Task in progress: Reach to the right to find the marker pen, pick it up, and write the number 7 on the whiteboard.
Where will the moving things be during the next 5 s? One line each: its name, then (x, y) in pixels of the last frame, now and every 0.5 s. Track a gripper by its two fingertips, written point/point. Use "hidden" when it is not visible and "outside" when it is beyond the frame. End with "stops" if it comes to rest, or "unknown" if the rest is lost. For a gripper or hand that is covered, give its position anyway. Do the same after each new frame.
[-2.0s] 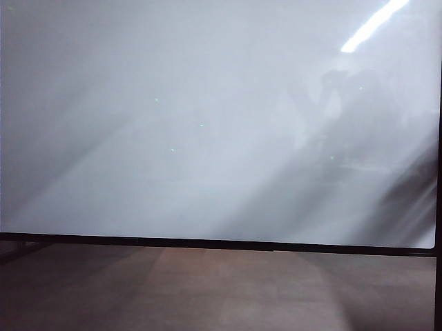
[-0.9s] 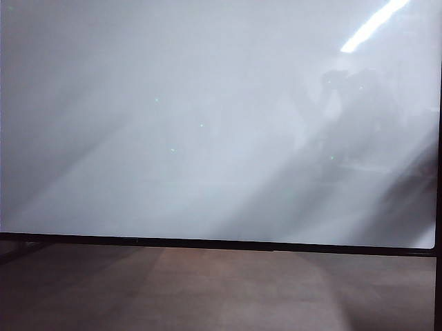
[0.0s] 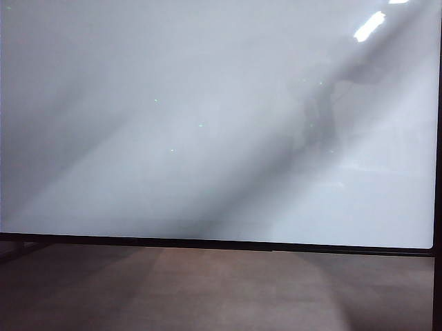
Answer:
marker pen: hidden hidden hidden (277, 16) (272, 34) (274, 37) (282, 35) (286, 35) (288, 40) (288, 59) (288, 80)
robot's right gripper: outside outside outside (279, 7)/(284, 8) (271, 32)/(276, 33) (276, 36)/(281, 36) (287, 36)/(292, 36) (290, 35)/(295, 36) (290, 43)/(295, 43) (289, 62)/(294, 62) (290, 83)/(295, 84)

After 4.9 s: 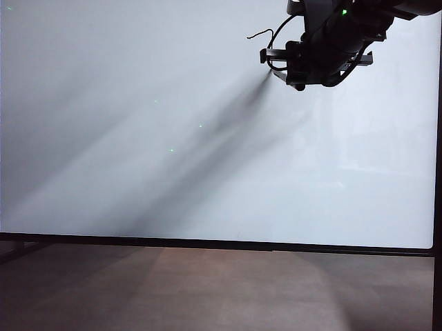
marker pen: (289, 79) (290, 75) (305, 20) hidden hidden hidden hidden hidden hidden hidden hidden
robot's left gripper: outside outside outside outside outside outside (34, 46)/(34, 46) (43, 76)/(43, 76) outside outside outside
robot's right gripper: (290, 80)/(295, 81) (288, 84)/(293, 84) outside outside outside outside outside outside stops

